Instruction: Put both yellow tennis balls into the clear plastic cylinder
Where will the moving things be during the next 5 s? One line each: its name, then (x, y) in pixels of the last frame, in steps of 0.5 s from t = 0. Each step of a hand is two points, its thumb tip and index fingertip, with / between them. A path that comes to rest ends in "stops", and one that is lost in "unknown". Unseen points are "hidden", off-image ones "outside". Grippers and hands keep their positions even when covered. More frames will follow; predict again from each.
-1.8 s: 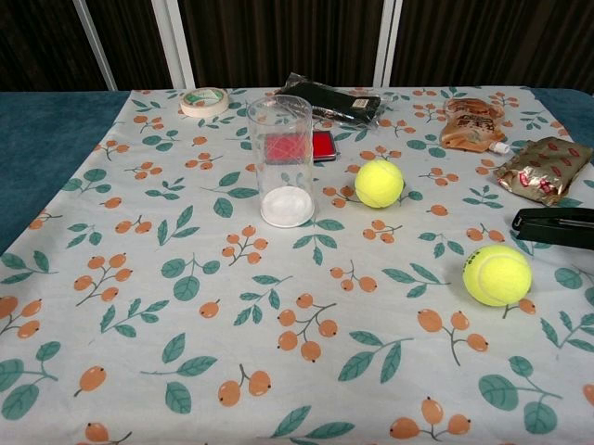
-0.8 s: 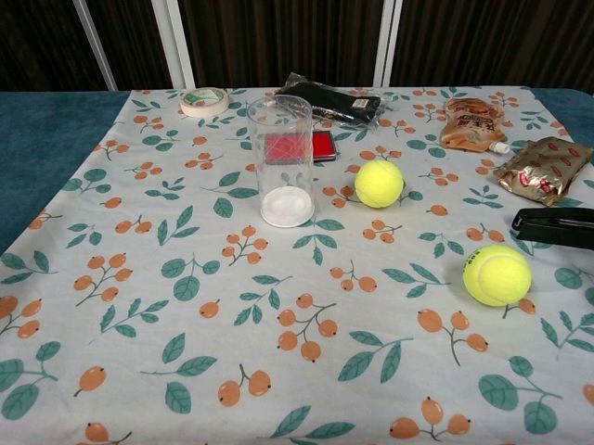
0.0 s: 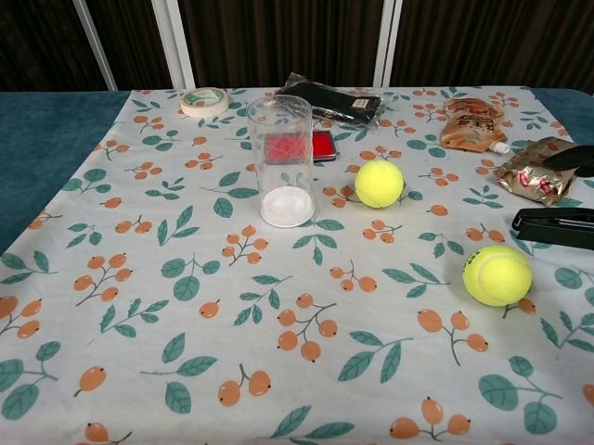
yellow tennis ball: (497, 275) (497, 275) (497, 275) (498, 275) (495, 240) (472, 136) (399, 60) (328, 67) (297, 79) (285, 89) (288, 171)
robot hand: (592, 252)/(542, 164) (534, 288)/(482, 194) (486, 315)/(436, 222) (482, 307)/(445, 239) (474, 267)/(452, 221) (449, 160)/(439, 121) (375, 82)/(370, 46) (303, 89)/(298, 51) (272, 101)/(270, 56) (260, 98)/(256, 59) (277, 95)/(275, 29)

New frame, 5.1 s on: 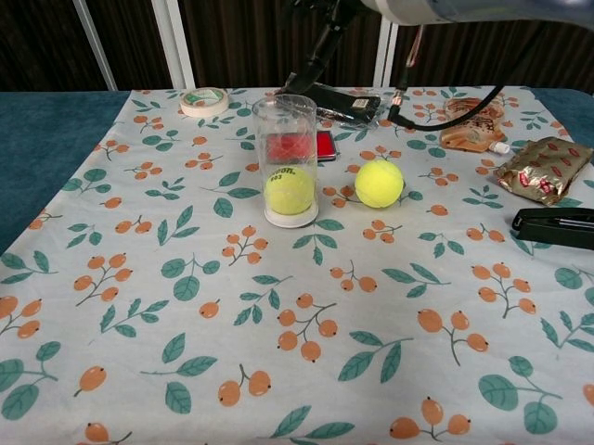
yellow tennis ball: (379, 184) (379, 184) (379, 184) (379, 184) (379, 184) (379, 179) (378, 164) (359, 77) (322, 40) (285, 61) (287, 133)
robot hand: (281, 95)/(281, 20) (362, 138)/(351, 74) (410, 185)/(391, 128) (394, 217)/(376, 159) (373, 204)/(359, 159) (371, 200)/(358, 165) (369, 186)/(359, 149) (349, 102)/(342, 59) (311, 66)/(313, 19) (274, 87)/(271, 34) (278, 111)/(266, 53)

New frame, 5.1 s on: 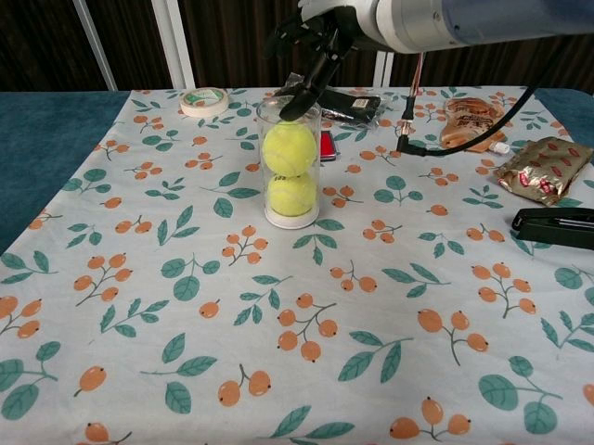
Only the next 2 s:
robot hand: (281, 116)/(266, 57) (374, 75)/(368, 16) (491, 72)/(492, 0) outside outside

